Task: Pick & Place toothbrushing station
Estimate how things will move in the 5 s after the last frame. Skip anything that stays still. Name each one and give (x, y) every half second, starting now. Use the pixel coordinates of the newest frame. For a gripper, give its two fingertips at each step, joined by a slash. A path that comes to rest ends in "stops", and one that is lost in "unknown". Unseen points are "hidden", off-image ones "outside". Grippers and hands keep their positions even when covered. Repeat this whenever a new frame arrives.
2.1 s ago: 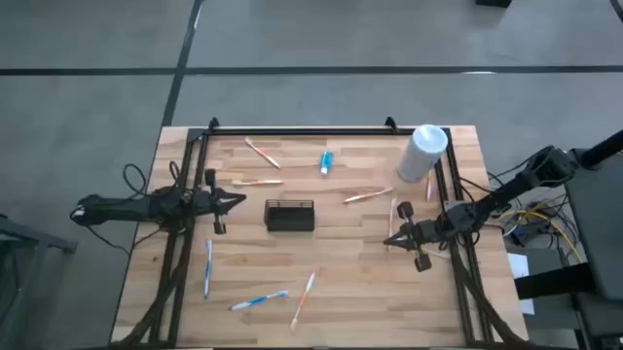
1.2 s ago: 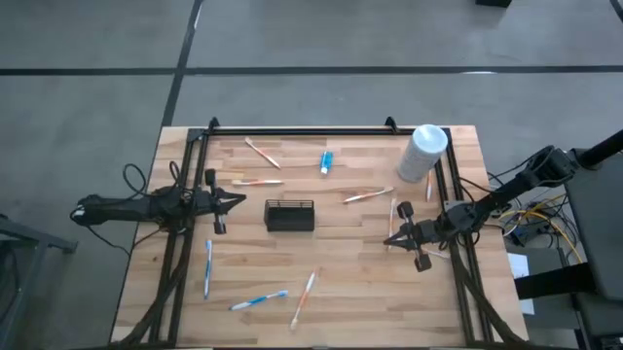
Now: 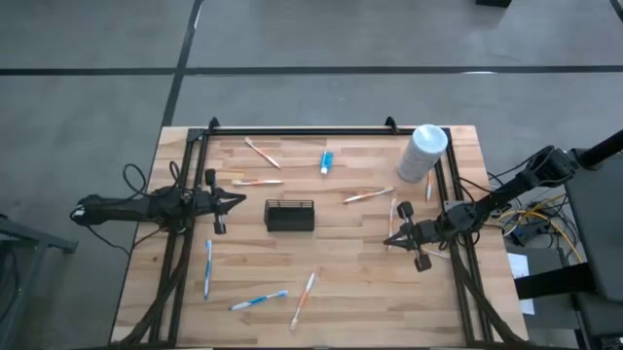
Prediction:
robot's right gripper: (383, 243)/(383, 243) (383, 243)/(383, 243) (383, 243)/(383, 243) (382, 243)/(382, 243) (371, 240)/(371, 240) (365, 188)/(365, 188) (341, 158)/(341, 158) (318, 148)/(318, 148) (321, 147)/(321, 147) (324, 155)/(324, 155) (326, 158)/(326, 158)

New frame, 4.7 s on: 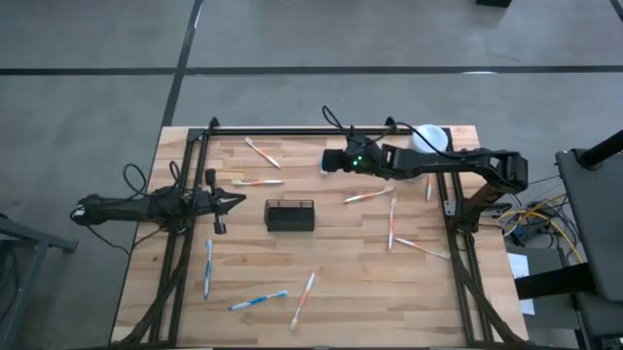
robot's right gripper: (327, 157)/(327, 157) (323, 158)/(324, 158) (323, 164)/(324, 164) (322, 165)/(327, 165) (320, 169)/(325, 170) (322, 170)/(327, 170) (325, 171)/(331, 171) (325, 171)/(333, 170) (324, 172)/(332, 172) stops

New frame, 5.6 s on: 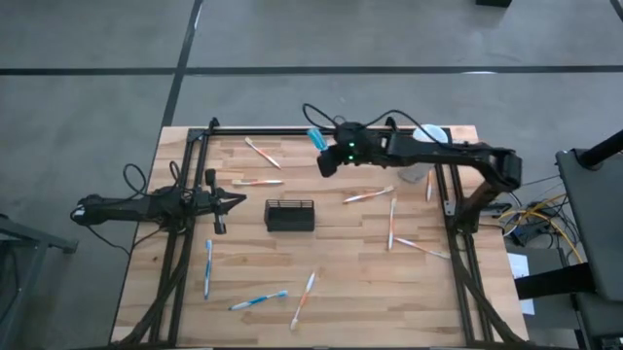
teal toothpaste tube: (319, 142) (318, 154) (317, 165) (317, 166) (321, 174) (323, 187) (321, 197) (321, 196) (321, 196) (321, 192) (320, 187)
robot's left gripper: (247, 197)/(247, 199) (247, 197)/(247, 199) (247, 197)/(247, 199) (246, 196)/(247, 198) (247, 197)/(247, 199) (243, 190)/(242, 190) (240, 185)/(240, 185) (242, 185)/(242, 186) (248, 190)/(247, 189) (248, 187)/(247, 184) (253, 184)/(253, 181)
robot's right gripper: (322, 152)/(326, 150) (327, 165)/(328, 160) (327, 176)/(326, 170) (327, 177)/(327, 171) (327, 175)/(327, 170) (334, 197)/(333, 192) (332, 201)/(330, 196) (332, 201)/(330, 196) (332, 202)/(330, 196) (331, 200)/(330, 195) (331, 193)/(331, 186)

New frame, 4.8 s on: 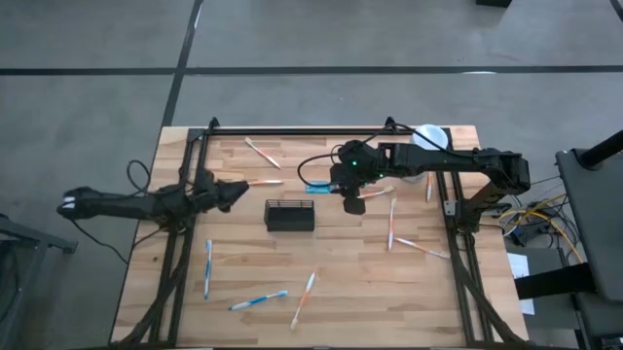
teal toothpaste tube: (320, 187) (320, 187) (319, 190) (319, 193) (318, 197) (317, 197) (315, 198) (314, 199) (312, 200) (314, 194) (315, 187)
robot's left gripper: (250, 186)/(249, 183) (266, 189)/(267, 186) (283, 191)/(285, 188) (298, 192)/(302, 190) (303, 192)/(307, 190) (304, 194)/(308, 192) (305, 194)/(307, 193) (305, 193)/(307, 192) (305, 195)/(307, 194) (304, 192)/(306, 191) (306, 182)/(308, 184)
robot's right gripper: (331, 193)/(331, 186) (331, 193)/(331, 186) (331, 196)/(330, 189) (331, 197)/(330, 190) (330, 202)/(329, 195) (327, 200)/(326, 194) (327, 200)/(326, 194) (326, 201)/(326, 194) (324, 201)/(323, 192) (323, 188)/(324, 175) (326, 184)/(328, 172)

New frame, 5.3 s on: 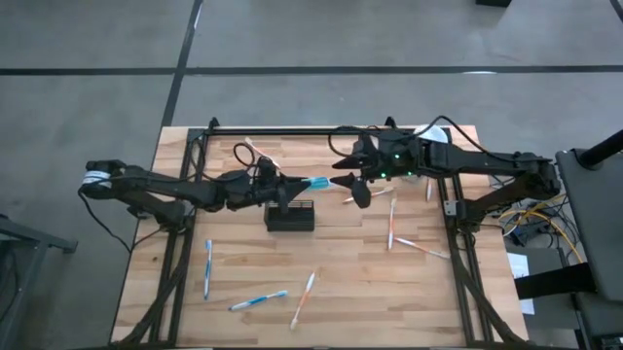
teal toothpaste tube: (316, 183) (311, 170) (310, 167) (310, 166) (310, 170) (312, 170) stops
robot's left gripper: (305, 176)/(307, 179) (298, 167)/(298, 171) (295, 158)/(296, 162) (295, 159)/(296, 163) (297, 164)/(297, 168) stops
robot's right gripper: (331, 179)/(333, 167) (346, 175)/(347, 163) (343, 172)/(343, 161) (333, 171)/(333, 159) (333, 169)/(333, 157) (333, 169)/(333, 157) (333, 171)/(333, 158) (339, 177)/(338, 165) stops

